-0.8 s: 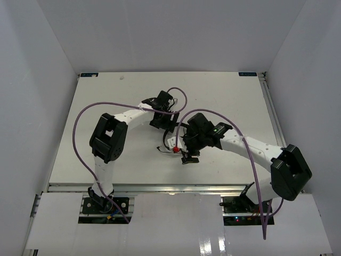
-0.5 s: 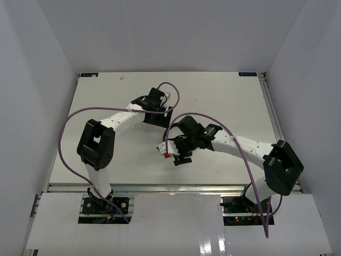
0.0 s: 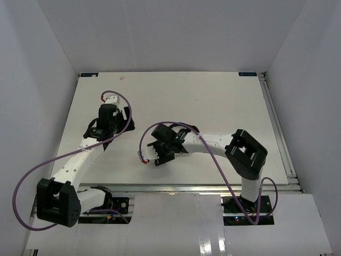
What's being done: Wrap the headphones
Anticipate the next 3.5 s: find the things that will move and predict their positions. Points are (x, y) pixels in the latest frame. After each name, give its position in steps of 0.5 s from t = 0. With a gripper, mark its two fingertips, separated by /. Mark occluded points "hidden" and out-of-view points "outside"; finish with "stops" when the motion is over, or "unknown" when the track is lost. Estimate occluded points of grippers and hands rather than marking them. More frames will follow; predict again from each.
robot's left gripper: (117, 125)/(133, 123) (111, 127)/(127, 123) (108, 125)/(124, 122) (108, 126)/(124, 122) (108, 126)/(124, 123) (109, 126)/(125, 123) (116, 125)/(132, 124) (125, 122)/(140, 126)
robot's right gripper: (163, 159)/(159, 149) (163, 153)/(161, 148) (160, 152)/(160, 152) (170, 139)/(170, 139) (174, 136)/(174, 135) (174, 139)/(176, 132) (179, 122)/(185, 109) (216, 119)/(230, 111)

